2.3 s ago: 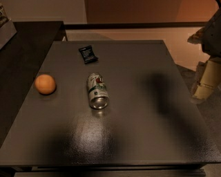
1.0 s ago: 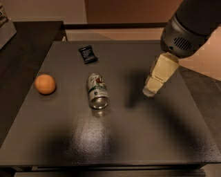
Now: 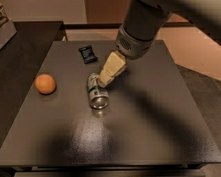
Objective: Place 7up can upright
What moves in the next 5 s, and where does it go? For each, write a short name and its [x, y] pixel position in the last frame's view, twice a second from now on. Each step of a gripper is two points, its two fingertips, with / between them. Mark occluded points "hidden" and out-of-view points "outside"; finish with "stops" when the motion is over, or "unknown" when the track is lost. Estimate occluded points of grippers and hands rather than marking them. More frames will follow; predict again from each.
white and green 7up can: [98, 91] [98, 91] [98, 91] [98, 91] [98, 91] [98, 91] [98, 91] [98, 91] [100, 89] [105, 82] [110, 77]
robot gripper with beige fingers: [100, 84]/[126, 56] [95, 83]/[131, 57] [90, 82]/[136, 58] [84, 82]/[137, 62] [78, 88]/[132, 71] [72, 91]/[127, 77] [70, 94]/[125, 81] [82, 95]/[117, 88] [89, 94]/[113, 88] [93, 85]/[117, 79] [97, 80]/[120, 71]

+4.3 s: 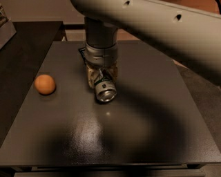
white and green 7up can: [103, 84] [108, 78] [114, 75] [119, 73] [124, 71] [123, 69] [124, 66] [123, 63] [123, 62] [124, 64] [124, 68]
robot gripper with beige fingers: [92, 87]/[115, 82] [95, 81]/[119, 73] [101, 77]/[119, 69] [107, 73]/[118, 66] [113, 70]/[117, 64] [112, 68]/[117, 62] [112, 67]/[117, 60] [112, 65]/[116, 57] [113, 66]/[117, 55] [114, 70]/[118, 56] [115, 74]/[119, 60]

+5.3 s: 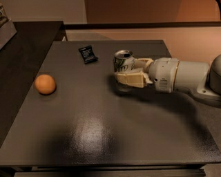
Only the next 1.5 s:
white and green 7up can: [124, 71] [125, 74] [126, 78] [126, 78]
robot gripper with beige fingers: [116, 77]/[119, 62] [117, 80]/[121, 66] [118, 83]/[122, 69] [118, 83]/[122, 69]

